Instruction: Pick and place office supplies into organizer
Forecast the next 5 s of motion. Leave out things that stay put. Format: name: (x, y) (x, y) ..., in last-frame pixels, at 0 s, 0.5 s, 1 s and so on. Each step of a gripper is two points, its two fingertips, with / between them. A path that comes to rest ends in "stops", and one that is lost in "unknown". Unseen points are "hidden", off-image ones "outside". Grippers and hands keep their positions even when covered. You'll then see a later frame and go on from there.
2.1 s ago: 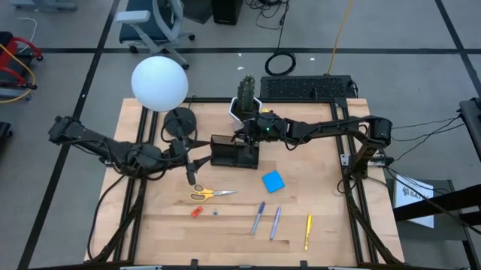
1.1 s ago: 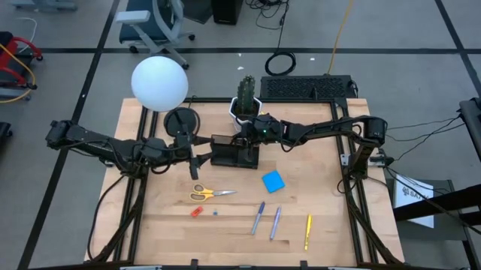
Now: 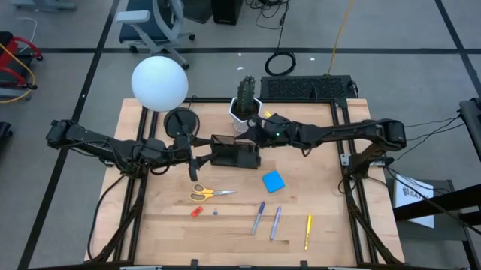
robot's right gripper: (234, 145)/(234, 139) (236, 166)/(235, 159) (240, 187)/(238, 181) (250, 193)/(247, 187) (257, 196)/(254, 191) (260, 208)/(257, 205) (262, 213)/(258, 209) (262, 217)/(257, 213) (262, 219)/(257, 216) (258, 218)/(257, 217) (254, 207)/(253, 206)

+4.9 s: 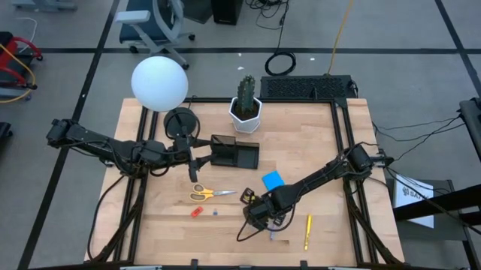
blue-capped pen: hidden hidden (241, 167) (235, 151) (233, 144) (231, 142) (228, 140) (228, 146) (226, 150) (211, 162) (208, 164)
robot's left gripper: (214, 142)/(217, 154) (214, 142)/(217, 154) (215, 144)/(217, 156) (215, 145)/(217, 157) (209, 140)/(214, 152) (204, 139)/(208, 152) (207, 142)/(211, 156) (213, 144)/(218, 157) (213, 143)/(218, 157) (215, 149)/(216, 152) (209, 144)/(211, 147)
robot's right gripper: (256, 210)/(254, 209) (246, 191)/(245, 190) (242, 163)/(241, 162) (239, 148)/(239, 147) (237, 143)/(238, 142) (233, 139)/(234, 138) (225, 141)/(226, 140) (223, 145)/(224, 144) (218, 152)/(219, 151) stops

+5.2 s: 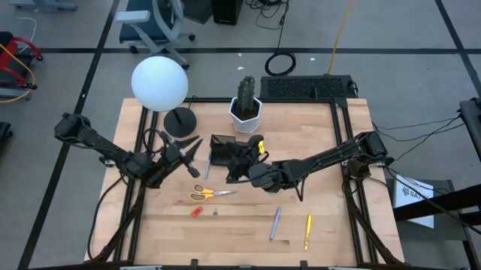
robot's left gripper: (199, 136)/(202, 140) (192, 133)/(196, 138) (198, 142)/(201, 147) (205, 158)/(207, 163) (211, 162)/(212, 167) (211, 164)/(212, 169) (212, 167)/(213, 172) (212, 167)/(213, 172) (214, 166)/(215, 170) (209, 160)/(212, 164) (209, 160)/(213, 163)
robot's right gripper: (228, 142)/(228, 142) (239, 129)/(239, 129) (247, 128)/(247, 127) (266, 110)/(266, 110) (258, 123)/(259, 122) (244, 128)/(244, 128) (241, 126)/(241, 125) stops

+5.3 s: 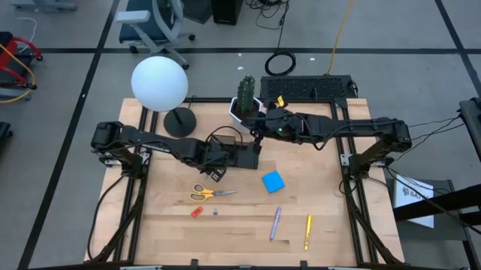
robot's left gripper: (207, 162)/(211, 165) (220, 170)/(224, 173) (236, 169)/(239, 172) (215, 163)/(220, 166) (206, 168)/(211, 170) (203, 168)/(208, 169) (203, 167)/(207, 169) (204, 170)/(209, 171) (207, 169)/(212, 170) stops

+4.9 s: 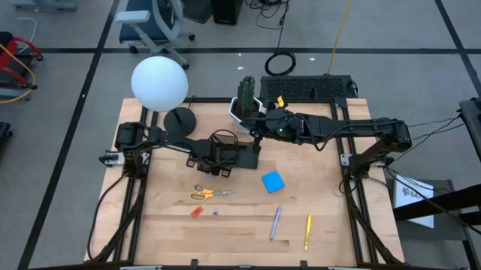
blue-capped pen: (212, 164) hidden hidden hidden hidden hidden hidden (201, 148) (205, 140) (205, 132) (203, 125)
robot's left gripper: (208, 169)/(213, 170) (209, 169)/(213, 171) (211, 170)/(212, 170) (206, 166)/(207, 167) (200, 166)/(202, 166) (193, 165)/(195, 165) (191, 160)/(192, 161) (197, 156)/(198, 157) (204, 146)/(206, 146) (204, 141)/(205, 141) (205, 131)/(206, 132)

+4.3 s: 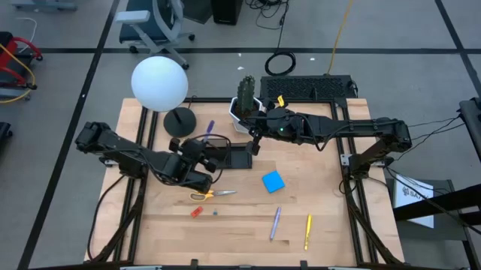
blue-capped pen: (206, 135) (204, 128) (202, 120) (207, 124) (208, 124) (210, 126) (218, 133) (226, 134) (229, 133) (231, 125) (235, 123)
robot's left gripper: (204, 141)/(206, 141) (206, 137)/(207, 138) (199, 124)/(200, 125) (206, 125)/(207, 127) (207, 125)/(208, 126) (209, 127)/(210, 129) (217, 134)/(218, 136) (229, 138)/(230, 139) (228, 133)/(230, 138) (213, 124)/(216, 131) (188, 122)/(189, 128)
robot's right gripper: (239, 121)/(239, 121) (239, 121)/(239, 121) (237, 119)/(237, 119) (232, 125)/(232, 125) (229, 135)/(229, 135) (226, 135)/(226, 125) (224, 132)/(226, 115) (225, 133)/(225, 120) (225, 128)/(225, 126) (227, 123)/(227, 121) (230, 125)/(230, 124)

